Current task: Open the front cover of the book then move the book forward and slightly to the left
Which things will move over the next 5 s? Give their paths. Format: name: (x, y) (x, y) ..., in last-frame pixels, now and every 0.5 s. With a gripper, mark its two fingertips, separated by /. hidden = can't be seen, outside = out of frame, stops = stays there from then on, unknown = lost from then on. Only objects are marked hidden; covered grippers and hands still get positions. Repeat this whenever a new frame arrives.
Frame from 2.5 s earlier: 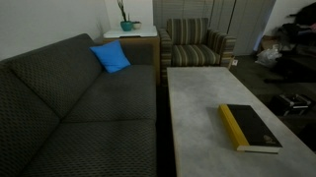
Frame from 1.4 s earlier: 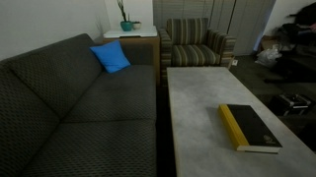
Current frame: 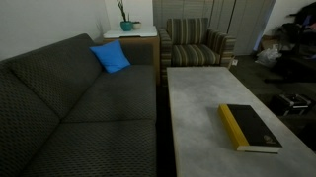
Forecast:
gripper: outside outside/(305, 103) outside/(301, 108) (303, 109)/(285, 109) (289, 110)/(272, 110) (283, 114)/(266, 114) (282, 118)/(265, 118) (275, 121)/(266, 121) (264, 123)/(264, 123) (264, 122)/(264, 122) (261, 118)/(261, 118)

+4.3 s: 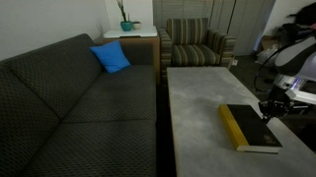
black and yellow book: (248, 128) (247, 127) (246, 125) (244, 123) (242, 121) (240, 121) (238, 121) (237, 123) (236, 124) (235, 125) (229, 126)
gripper: (264, 123)/(264, 123) (263, 121)/(263, 120) (257, 114)/(257, 114) (255, 112)/(255, 112) (251, 108)/(251, 108) (242, 104)/(242, 104) (242, 113)/(242, 113) (241, 120)/(241, 120) (238, 126)/(238, 126) (227, 125)/(227, 125) (215, 117)/(215, 117)

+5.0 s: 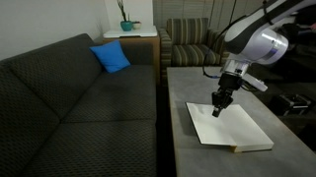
gripper: (215, 117)/(215, 117) (215, 112)/(215, 112) (220, 105)/(220, 105) (220, 101)/(220, 101) (221, 103)/(220, 103) (220, 103)/(220, 103) (220, 103)/(220, 103) (221, 100)/(220, 100) (219, 99)/(219, 99) (213, 107)/(213, 107) (216, 118)/(216, 118)

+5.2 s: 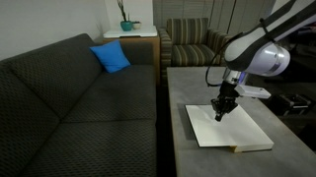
black and yellow book: (229, 126) (229, 126) (229, 126) (229, 127) (228, 127) (227, 126) (225, 124) (222, 122) (220, 119) stops
gripper: (218, 120)/(217, 120) (219, 123)/(219, 123) (231, 141)/(231, 141) (250, 153)/(250, 153) (257, 152)/(256, 152) (255, 150)/(254, 150) (252, 148)/(252, 148) (249, 145)/(249, 145) (243, 141)/(243, 141) stops

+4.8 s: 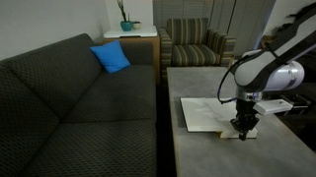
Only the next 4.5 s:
black and yellow book: (218, 117) (218, 117) (218, 117) (218, 117) (218, 117) (218, 117) (218, 117) (218, 117) (214, 116) (210, 115)
gripper: (242, 139)/(242, 139) (242, 139)/(242, 139) (242, 139)/(242, 140) (239, 138)/(239, 138) (240, 122)/(240, 122) (254, 116)/(254, 116) (256, 118)/(256, 118) (252, 120)/(252, 120) (246, 123)/(246, 123) (241, 124)/(240, 124)

